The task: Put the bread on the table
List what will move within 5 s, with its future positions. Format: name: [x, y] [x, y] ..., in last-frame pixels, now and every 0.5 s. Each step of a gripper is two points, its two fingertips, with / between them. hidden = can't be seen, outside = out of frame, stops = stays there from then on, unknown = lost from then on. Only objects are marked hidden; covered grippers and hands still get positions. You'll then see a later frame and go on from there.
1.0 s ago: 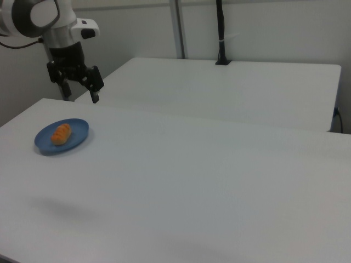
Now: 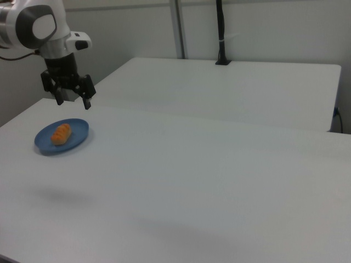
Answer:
golden bread roll: [61, 134] [61, 134] [61, 134] [61, 134] [61, 134] [61, 135] [60, 132] [57, 124] [51, 101] [47, 92] [69, 119]
gripper: [88, 108]/[63, 104] [67, 99]/[43, 96] [68, 106]/[47, 104] [67, 117]/[47, 115] [67, 132]/[48, 130] [69, 135]/[51, 134] [65, 138]/[55, 138] [62, 127]/[52, 127] [56, 103]/[46, 102] [52, 94]/[42, 92] [66, 114]/[54, 112]

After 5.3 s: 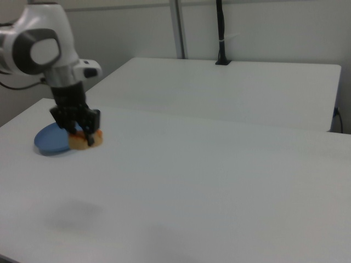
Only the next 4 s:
golden bread roll: [86, 139] [105, 164] [125, 190] [142, 211] stops
gripper: [90, 143]/[76, 141] [127, 175]/[113, 171] [146, 204]/[133, 200] [149, 219]/[136, 215] [148, 224]/[125, 217] [142, 165]/[117, 159] [107, 117]/[86, 107] [81, 103]/[58, 95] [102, 105]/[77, 100]

